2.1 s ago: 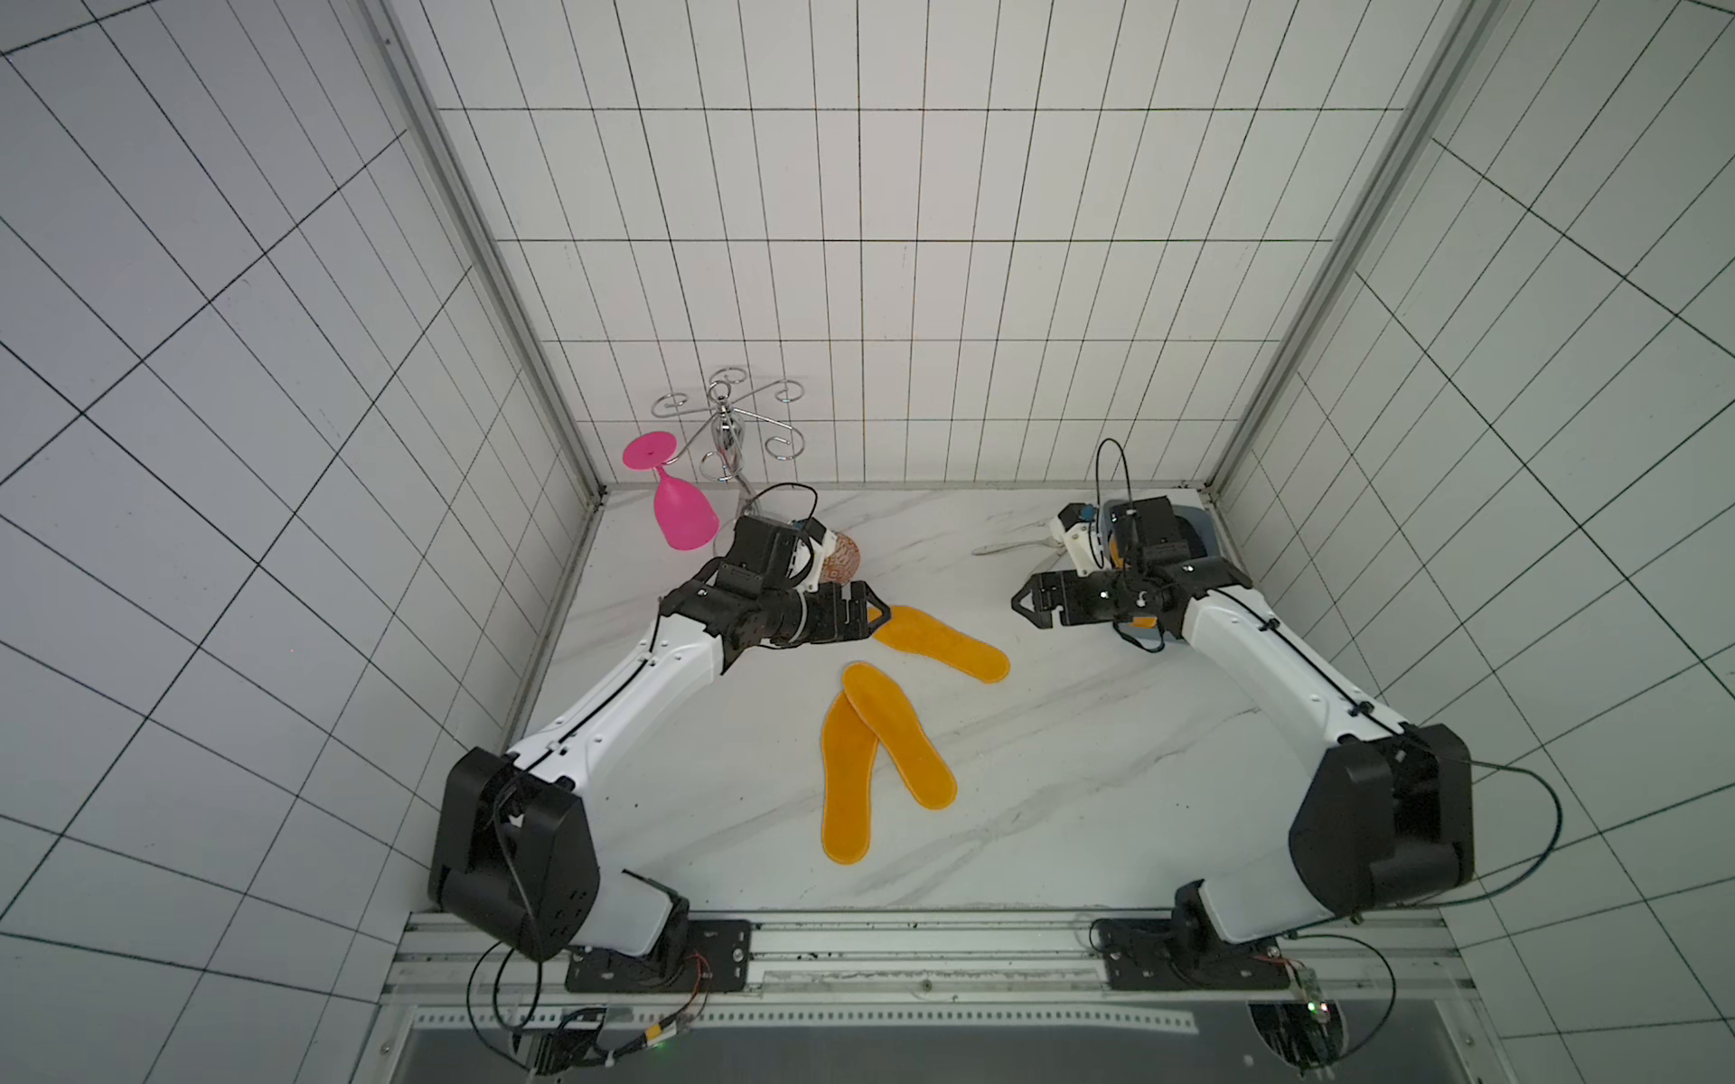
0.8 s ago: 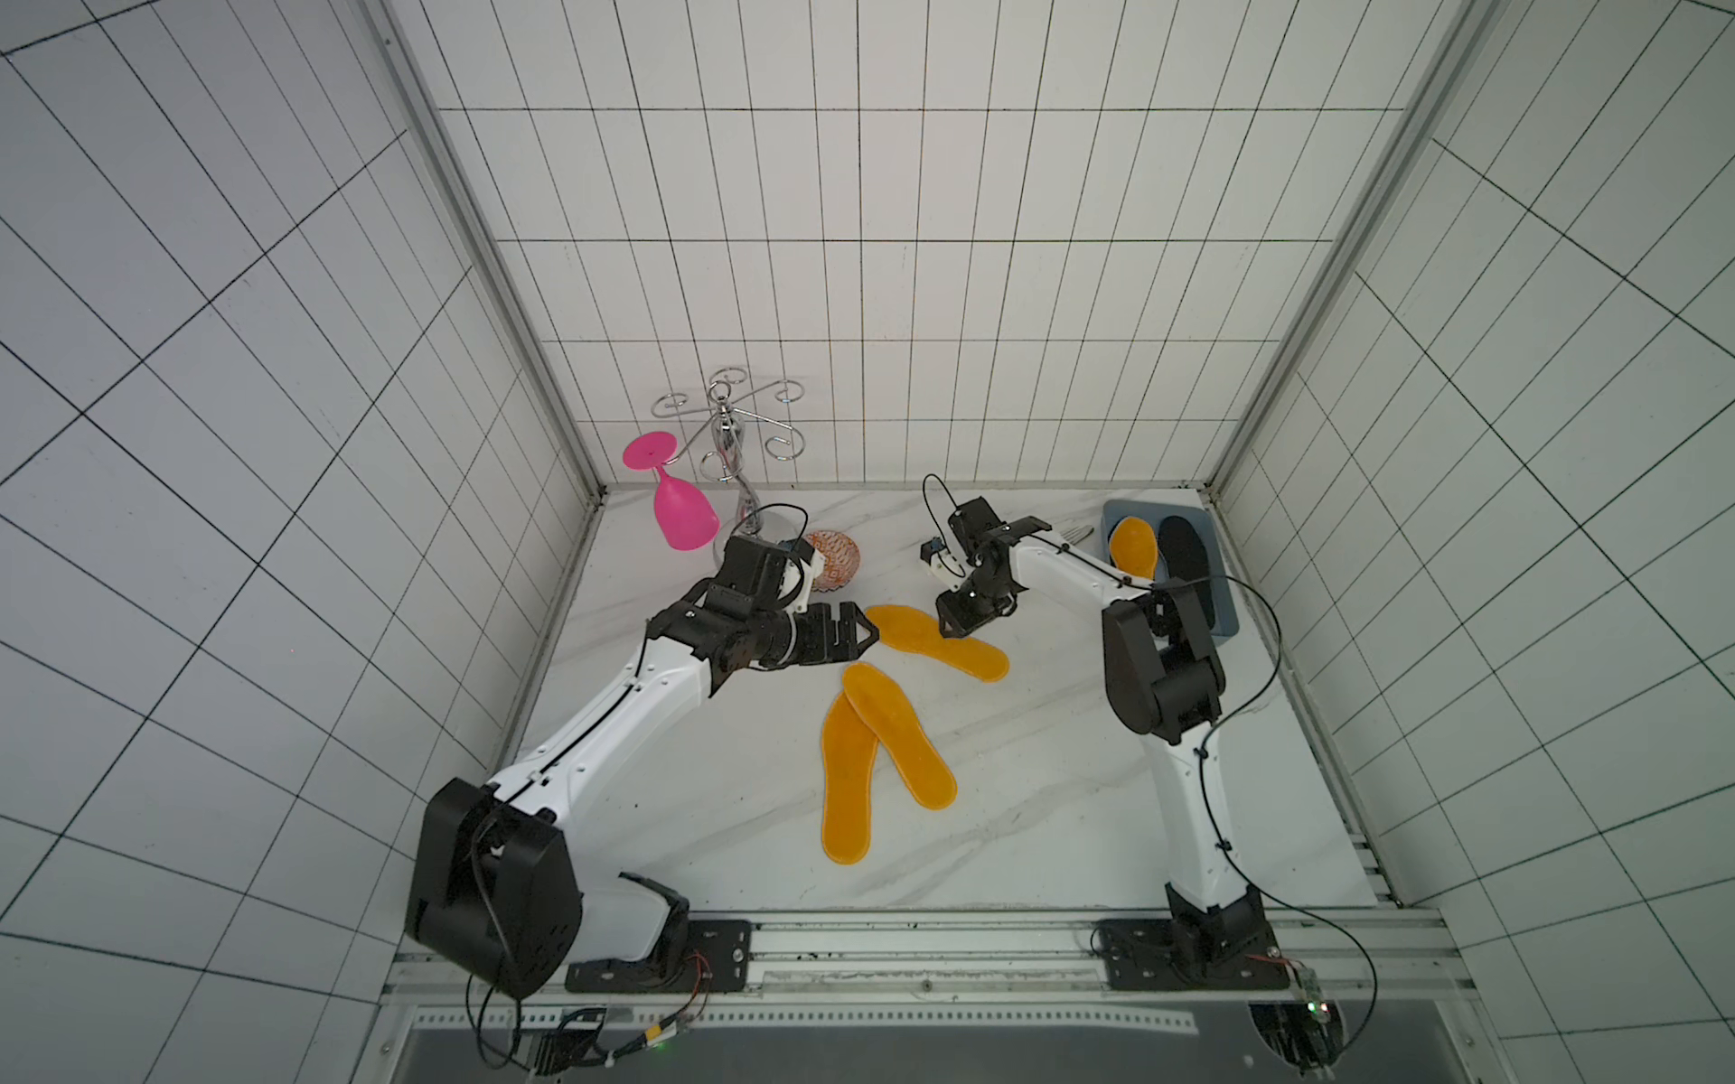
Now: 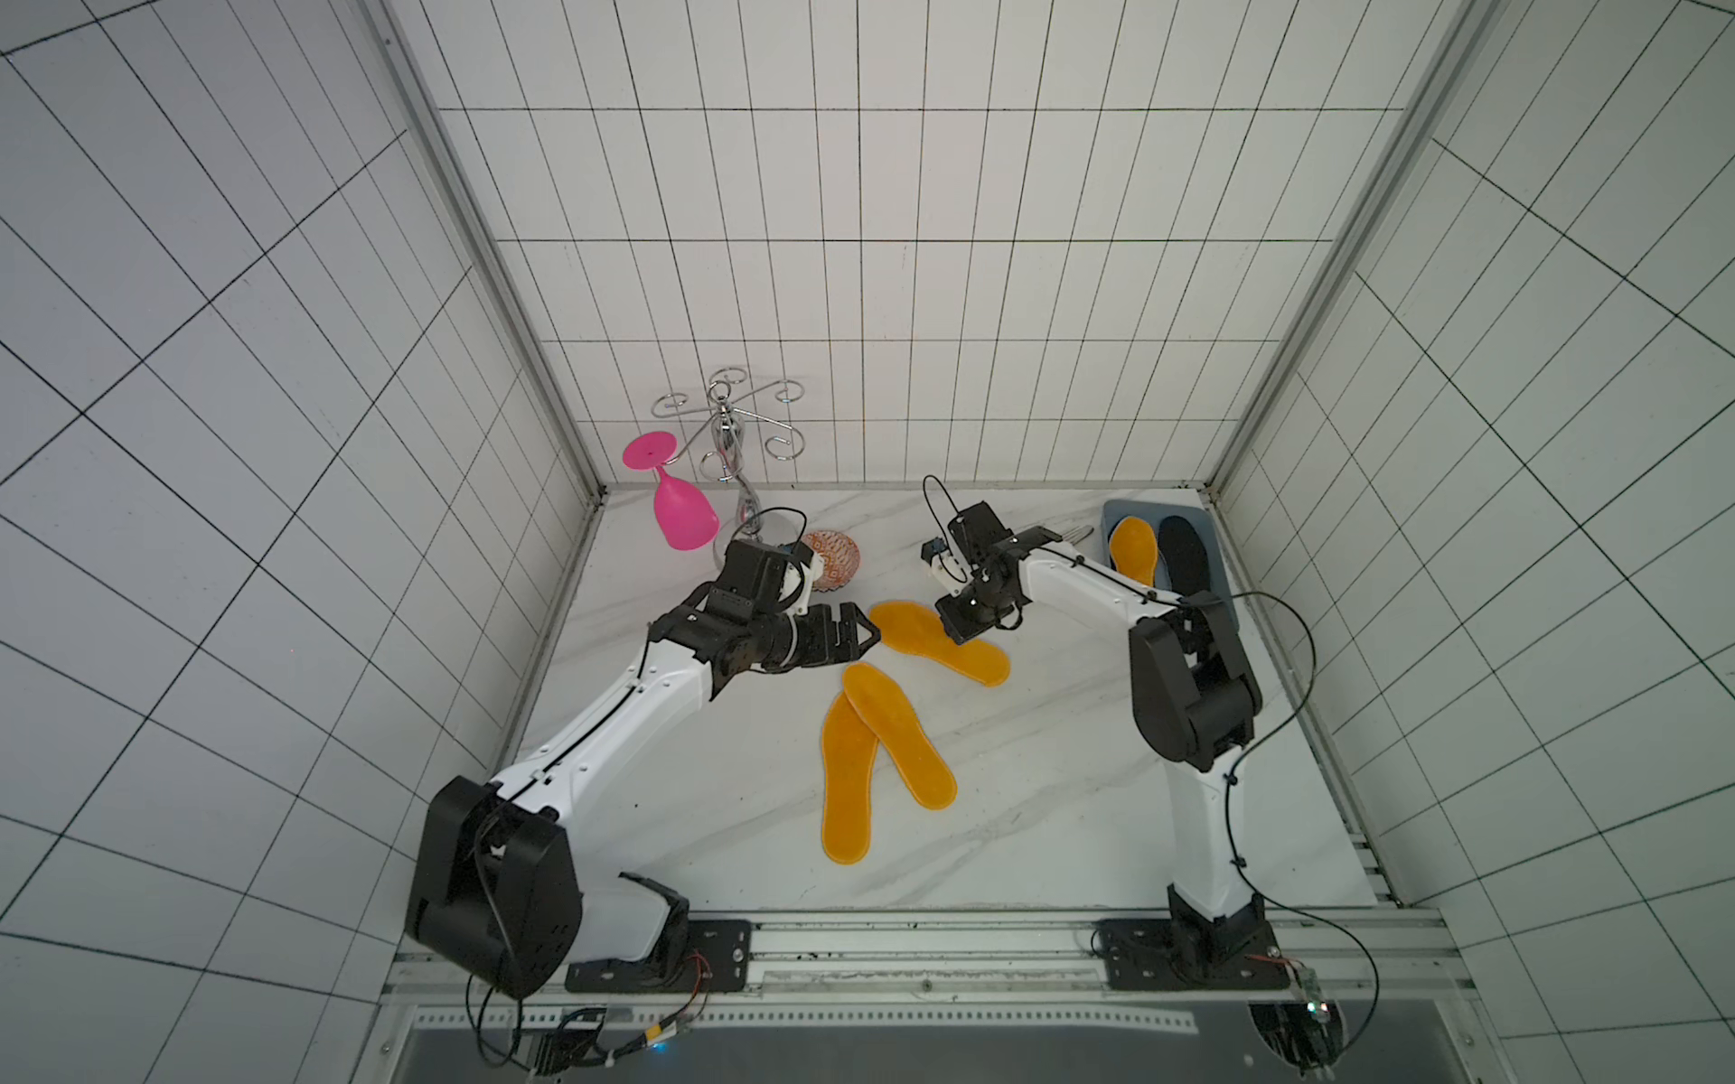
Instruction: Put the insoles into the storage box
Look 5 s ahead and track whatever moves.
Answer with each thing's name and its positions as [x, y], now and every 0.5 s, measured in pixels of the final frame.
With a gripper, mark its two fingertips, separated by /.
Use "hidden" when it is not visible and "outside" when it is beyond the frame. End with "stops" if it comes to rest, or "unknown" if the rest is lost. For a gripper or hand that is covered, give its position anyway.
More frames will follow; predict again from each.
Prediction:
orange insole: [938, 640] [949, 593] [943, 553] [938, 562] [934, 569] [934, 575] [936, 579] [953, 583] [1029, 584] [1103, 588] [1158, 577]
robot's left gripper: [823, 647]/[878, 636] [873, 621]/[916, 601] [921, 610]/[944, 593] [936, 592]/[949, 585] [937, 586]/[938, 586] [936, 594]/[936, 594] [936, 595]/[937, 594] [926, 592]/[944, 585] [908, 569]/[941, 568] [949, 581]/[981, 582] [953, 574]/[983, 576]
robot's right gripper: [950, 630]/[952, 629] [967, 593]/[970, 593] [964, 560]/[965, 561] [955, 571]/[957, 572] [948, 571]/[959, 577] [954, 563]/[965, 569] [951, 566]/[956, 570] [958, 579]/[959, 579] [1012, 578]/[1013, 579] [1113, 578]/[1114, 579] [1167, 566]/[1169, 567]

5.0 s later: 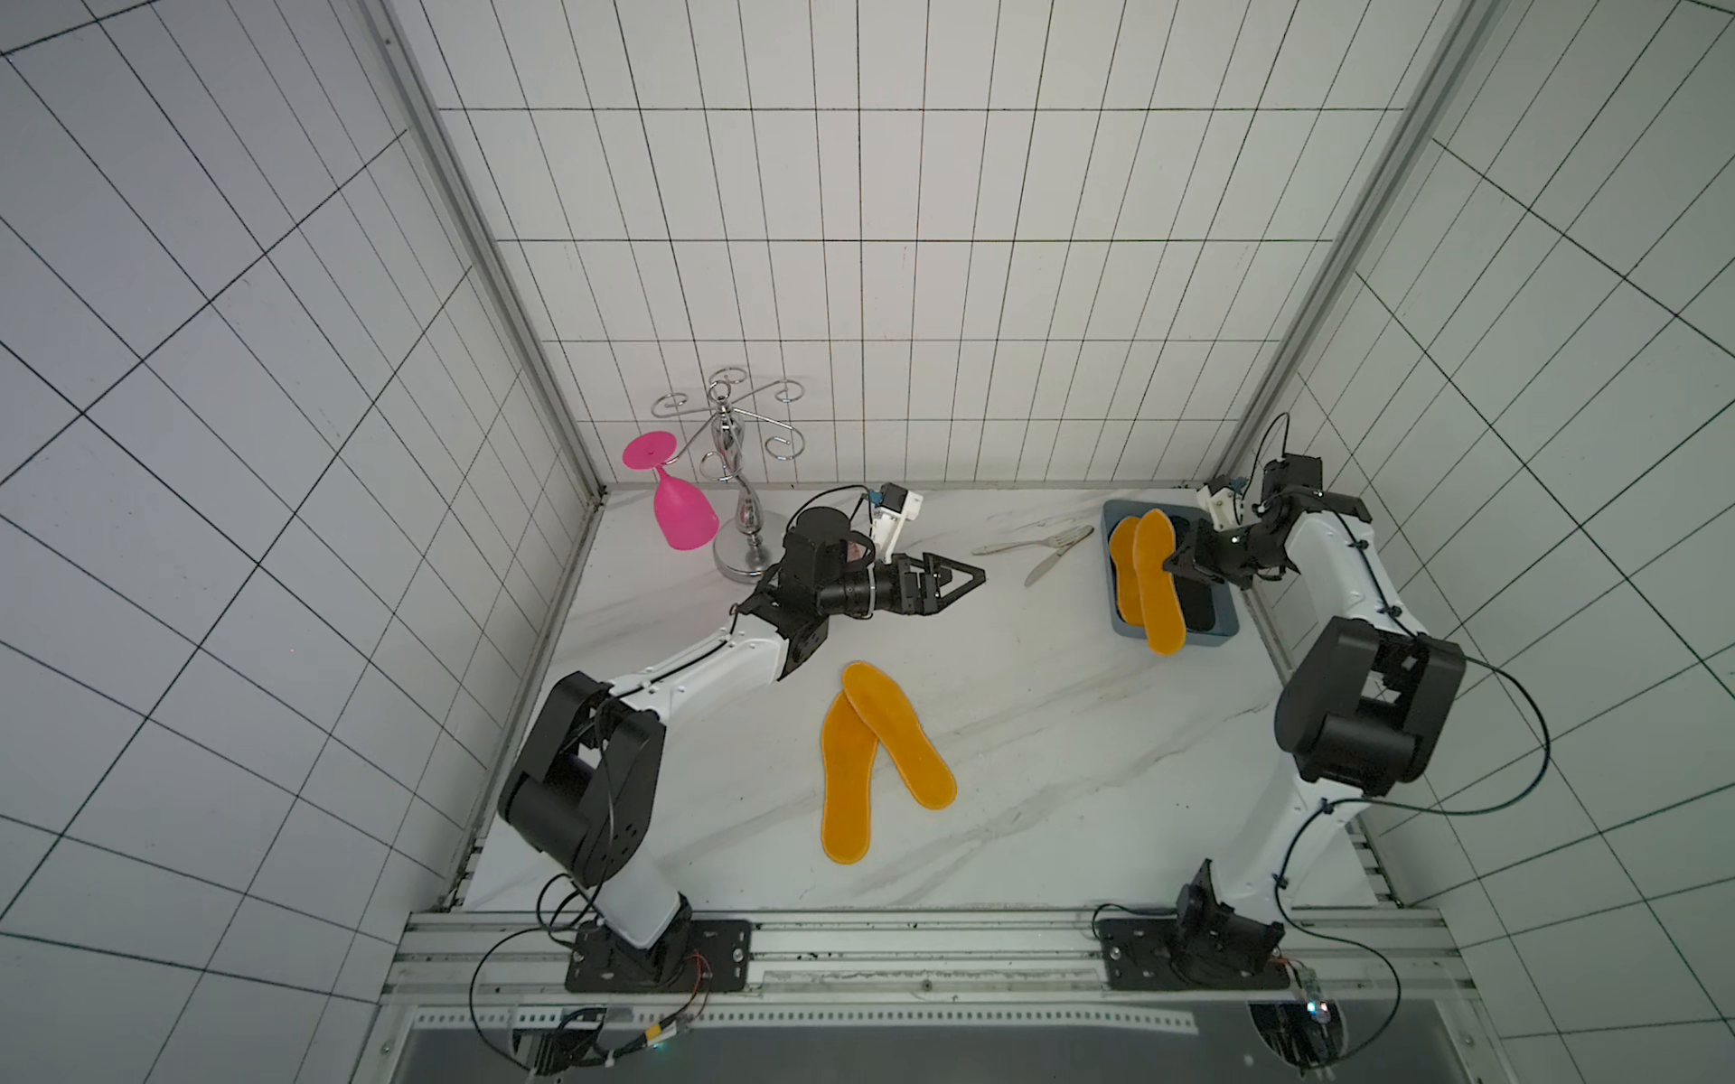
orange insole: [1158, 577] [1190, 564] stops
robot's left gripper: [953, 574]/[983, 576] [944, 577]/[975, 577] [942, 577]/[973, 575] [940, 584]/[972, 579] [937, 589]/[971, 584] [936, 593]/[970, 587] [937, 593]/[972, 588] [931, 597]/[968, 593] stops
robot's right gripper: [1167, 566]/[1169, 567] [1200, 551]/[1201, 552] [1201, 551]/[1202, 552] [1196, 553]/[1197, 554] [1199, 576]/[1201, 576] [1205, 576]/[1207, 577] [1197, 568]/[1208, 572] [1211, 542]/[1233, 547] [1167, 559]/[1180, 562] [1162, 573]/[1171, 575] [1155, 590]/[1164, 592]

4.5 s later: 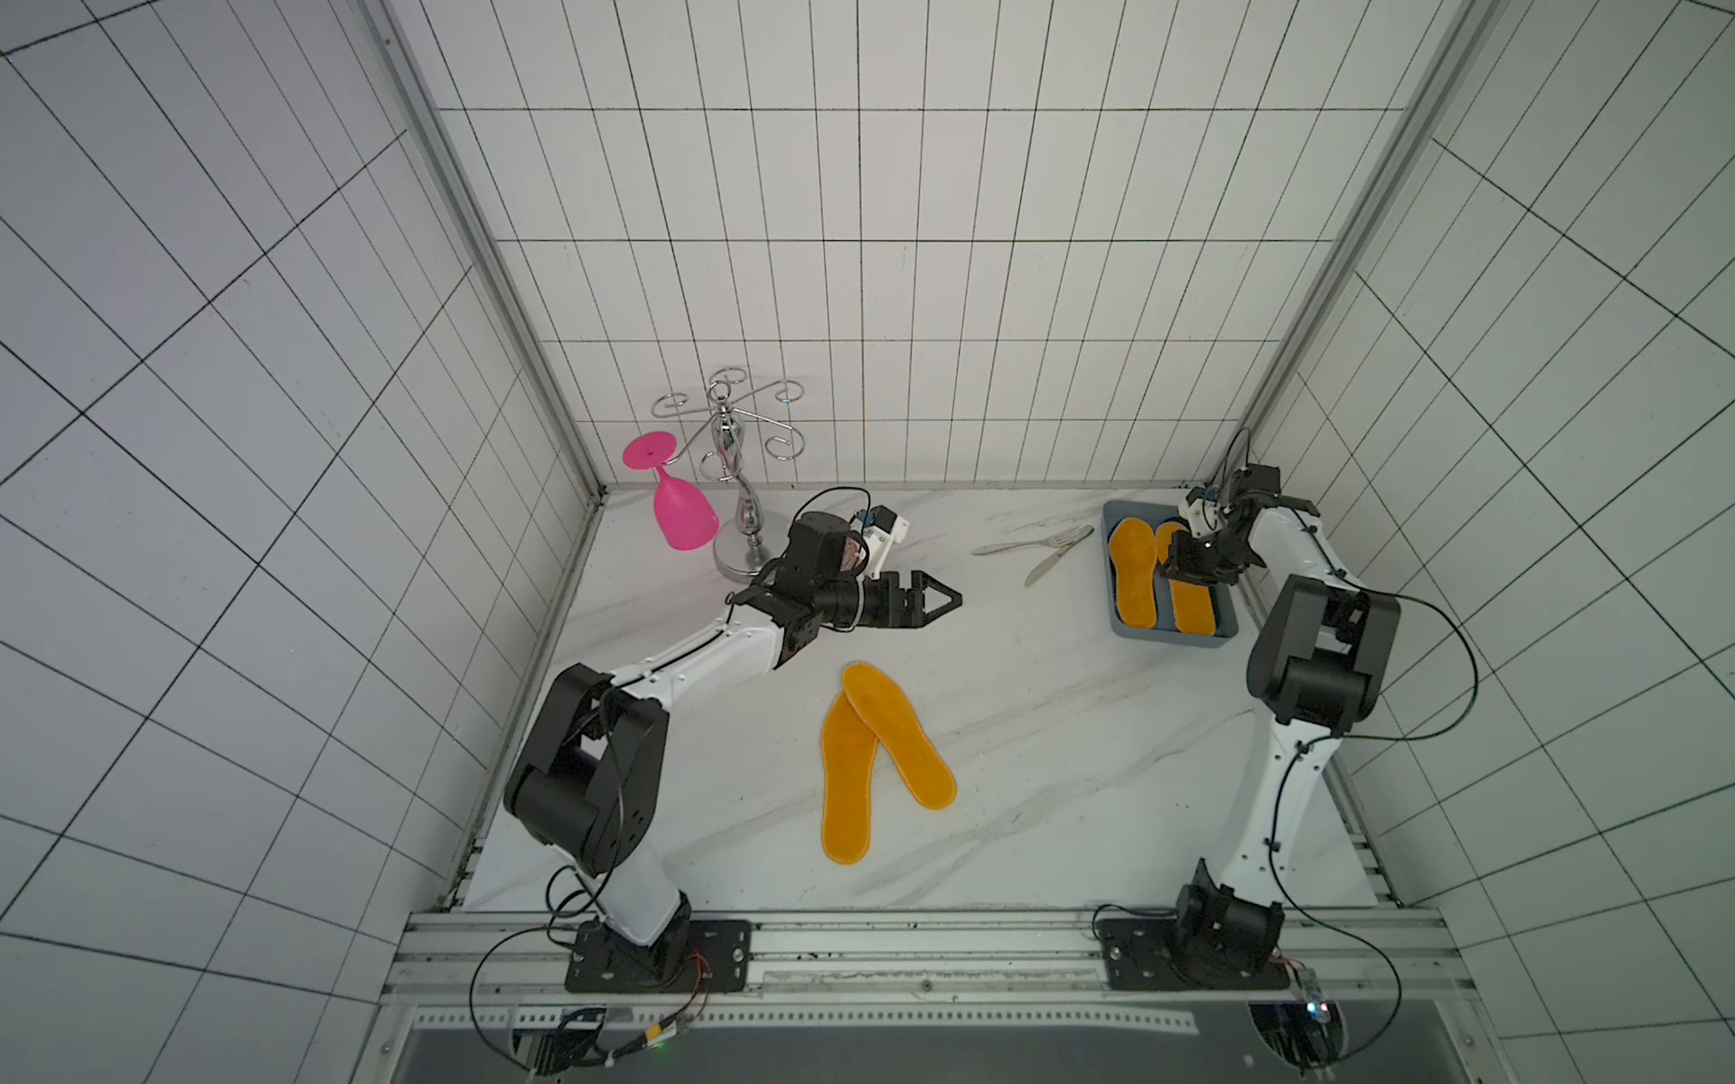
robot's left gripper: [921, 602]/[960, 601] [920, 604]/[960, 603] [919, 606]/[959, 605] [919, 606]/[959, 605] [893, 614]/[941, 614] [837, 651]/[893, 647] [808, 698]/[865, 686] [801, 735]/[853, 722] [837, 723]/[880, 724] [828, 710]/[863, 717] [830, 718]/[862, 728]
robot's right gripper: [1162, 573]/[1171, 575] [1155, 590]/[1164, 592] [1158, 580]/[1171, 583] [1157, 571]/[1171, 574] [1157, 520]/[1179, 527] [1089, 570]/[1124, 582] [1065, 594]/[1106, 610] [1047, 599]/[1095, 618] stops

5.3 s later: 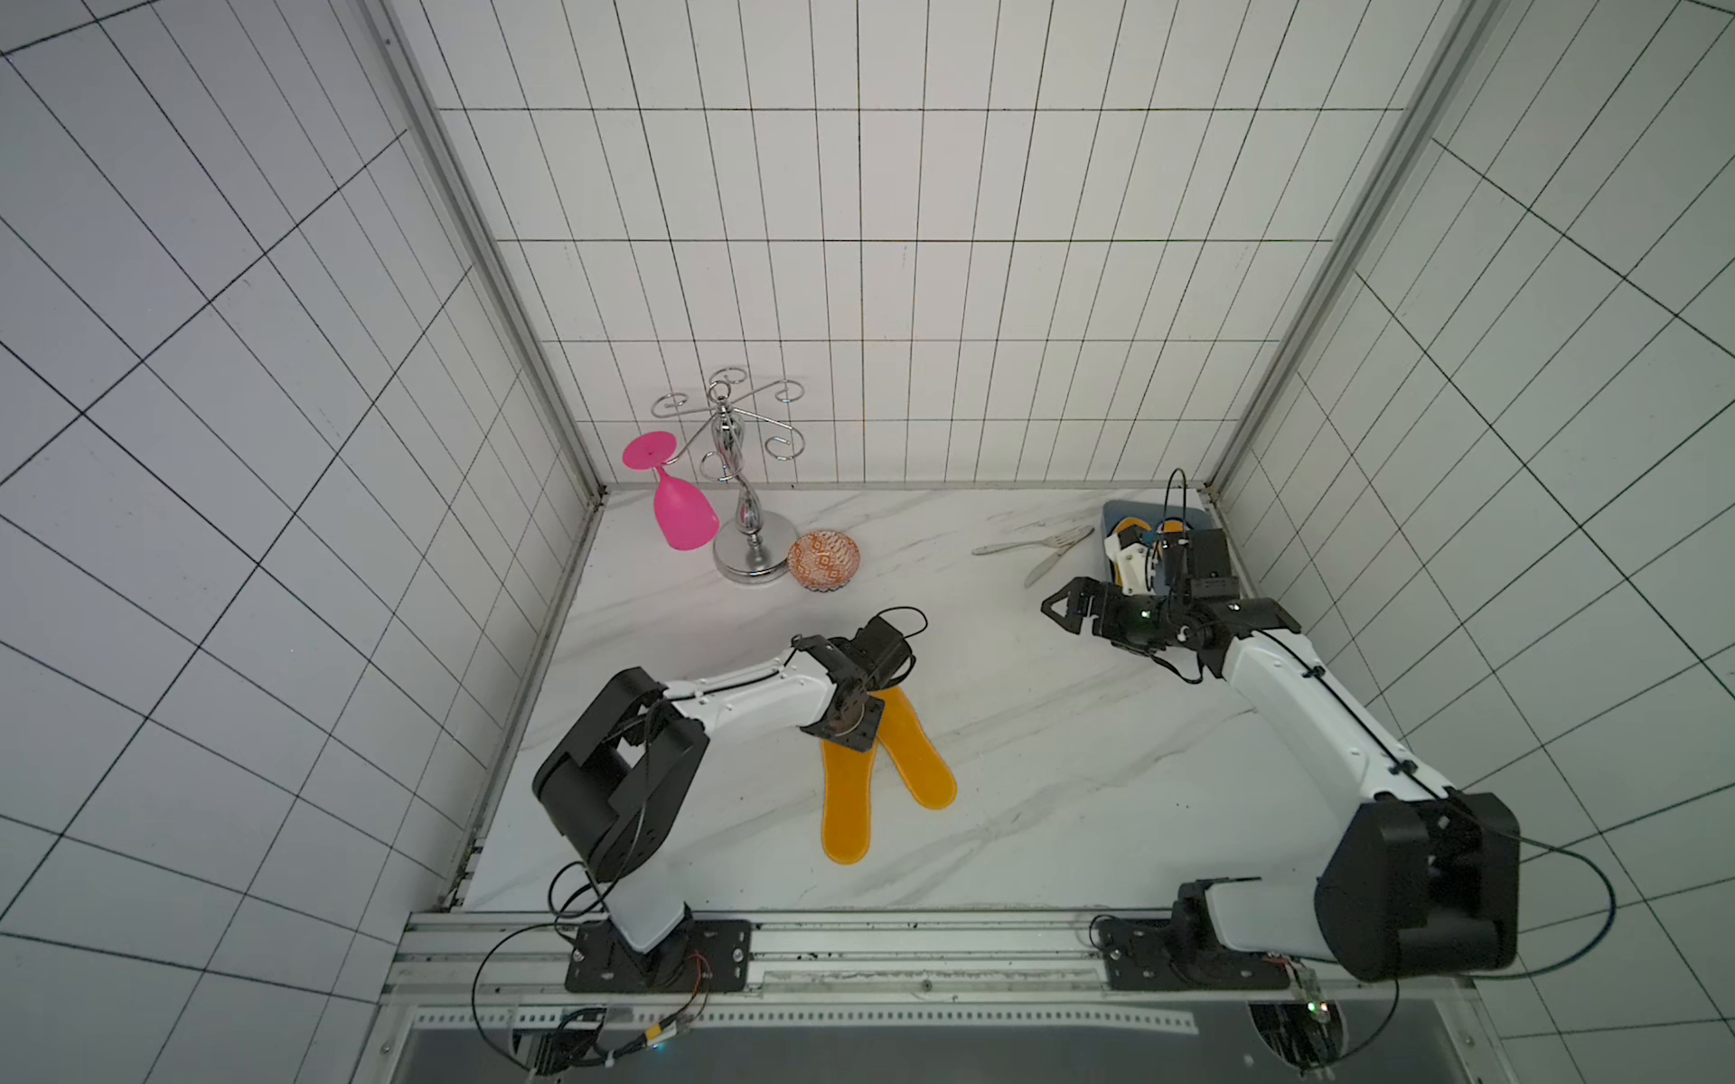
orange insole: [897, 732] [911, 727] [920, 724] [922, 723] [922, 721] [922, 721] [922, 721] [929, 718] [947, 713] [962, 713] [965, 713]
robot's left gripper: [827, 722]/[857, 733] [845, 701]/[875, 712] [854, 695]/[887, 706] [823, 715]/[857, 720] [835, 721]/[865, 722] [835, 729]/[865, 731] [830, 728]/[860, 731] [828, 726]/[858, 731] [827, 725]/[858, 730] [818, 726]/[850, 728] [824, 742]/[849, 742]
robot's right gripper: [1042, 608]/[1091, 625] [1041, 608]/[1090, 626] [1039, 609]/[1087, 627] [1035, 611]/[1081, 631] [992, 637]/[1035, 646] [936, 706]/[975, 689] [915, 768]/[942, 739] [923, 763]/[947, 737] [948, 756]/[976, 735] [943, 733]/[981, 707] [952, 716]/[993, 699]

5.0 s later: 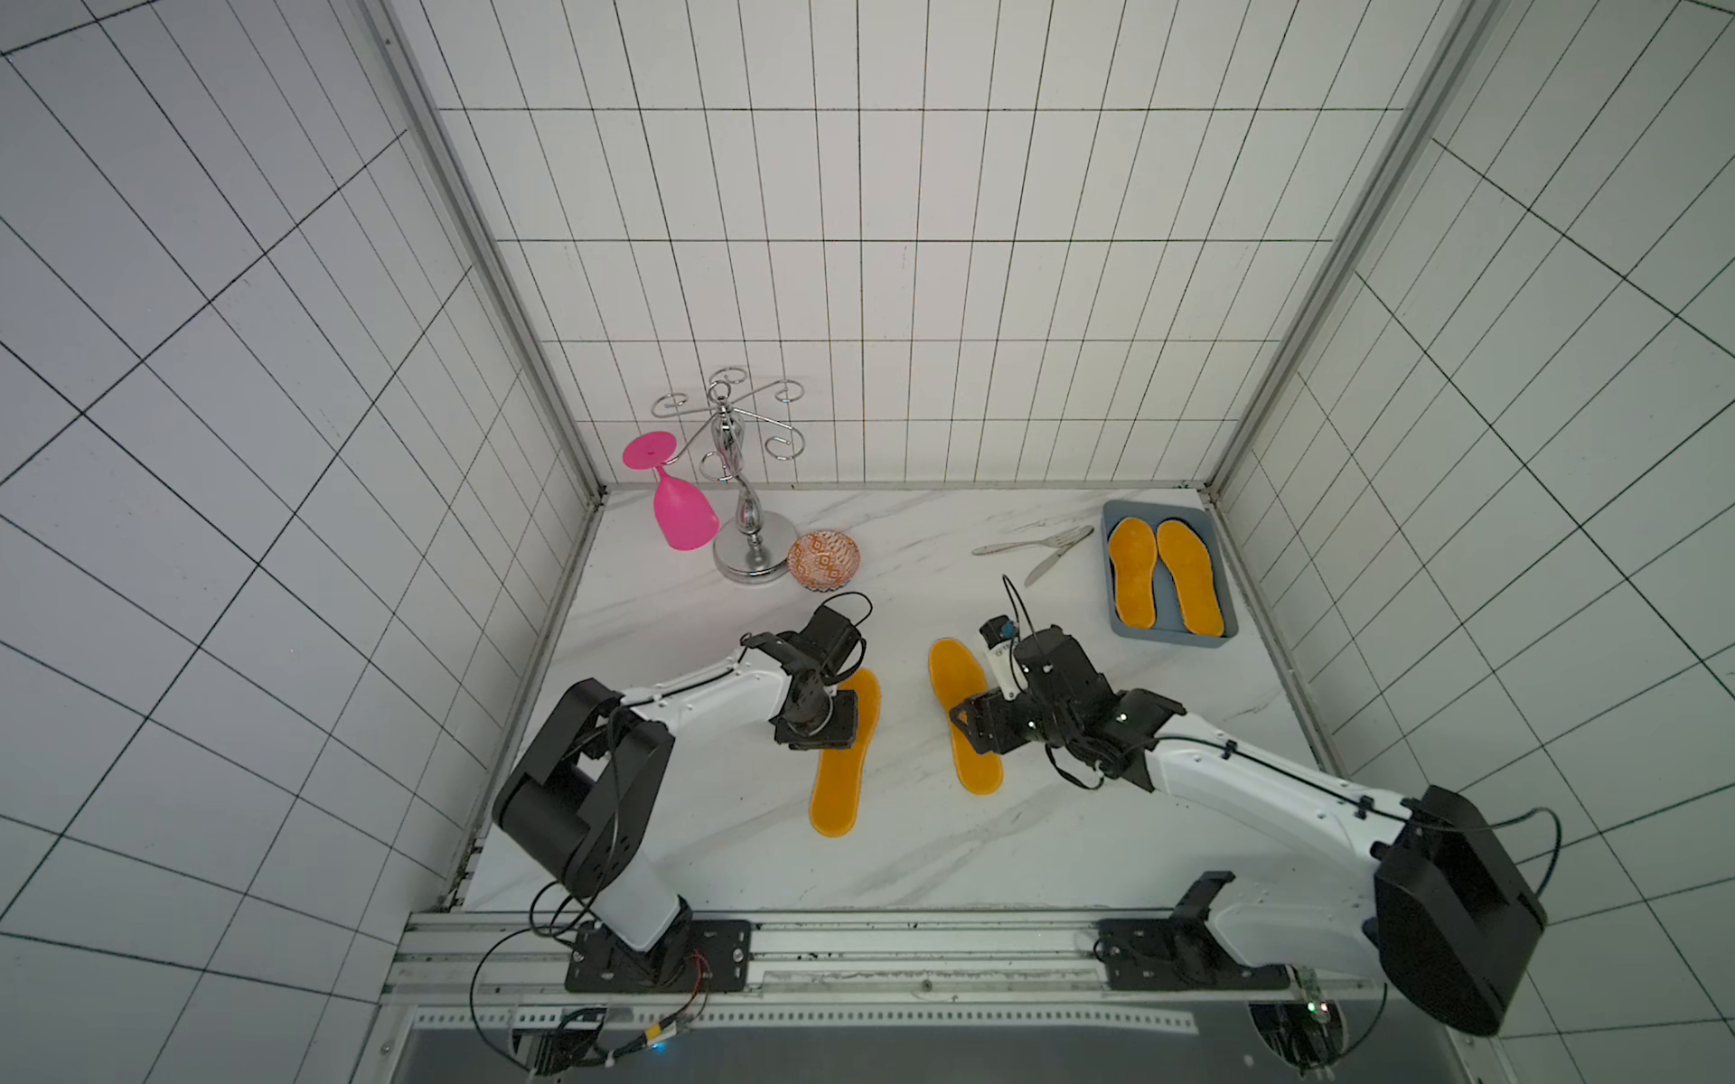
orange insole: [846, 751] [846, 751] [850, 747] [858, 740] [860, 736] [861, 732] [862, 728] [863, 725] [865, 722] [868, 711] [875, 686]
robot's left gripper: [824, 742]/[849, 742] [818, 747]/[844, 747] [828, 743]/[846, 743] [843, 740]/[844, 740] [841, 728]/[842, 728] [843, 715]/[844, 715] [823, 725]/[857, 720] [831, 716]/[857, 713] [840, 711]/[855, 712] [852, 708]/[854, 708] [846, 685]/[848, 685]
robot's right gripper: [952, 716]/[993, 699] [952, 716]/[992, 701] [951, 716]/[992, 702] [951, 716]/[992, 702] [954, 700]/[992, 694] [936, 682]/[969, 683] [935, 679]/[966, 680] [936, 678]/[968, 680] [937, 677]/[969, 680] [943, 672]/[973, 676] [933, 653]/[957, 661]

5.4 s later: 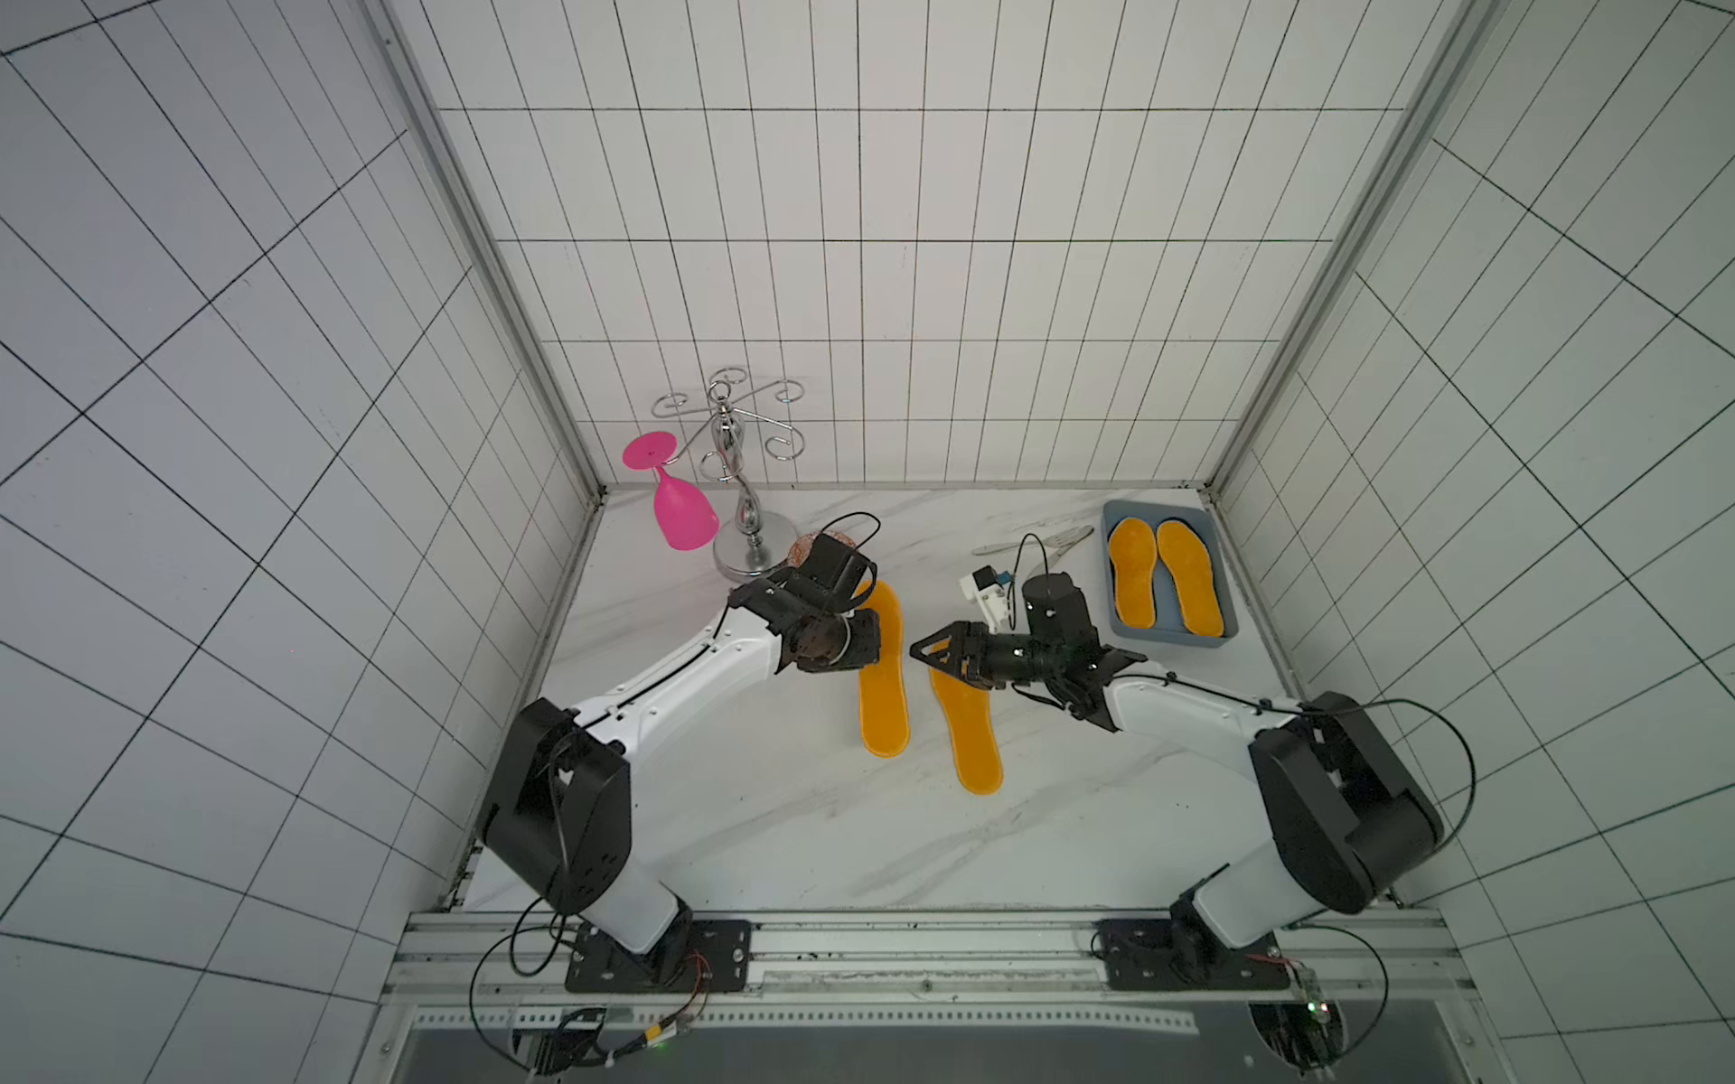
orange insole: [881, 667] [894, 659] [906, 652] [942, 638] [1014, 612] [1086, 587] [1145, 571] [1146, 560] [1135, 565] [1133, 572] [1133, 579]
robot's left gripper: [865, 652]/[867, 652] [882, 652]/[883, 652] [858, 644]/[896, 638] [839, 613]/[884, 602] [880, 599]/[917, 589] [909, 604]/[949, 596] [911, 610]/[952, 604] [905, 618]/[947, 609] [906, 620]/[949, 609] [900, 626]/[946, 615] [896, 631]/[943, 620]
robot's right gripper: [911, 649]/[929, 658] [902, 651]/[911, 657] [906, 643]/[907, 644] [937, 628]/[938, 629] [1003, 610]/[1004, 610] [1103, 575]/[1104, 576] [1154, 559]/[1155, 560] [1159, 549]/[1161, 549] [1146, 557]/[1147, 558] [1148, 562]/[1149, 563] [1148, 573]/[1150, 574]

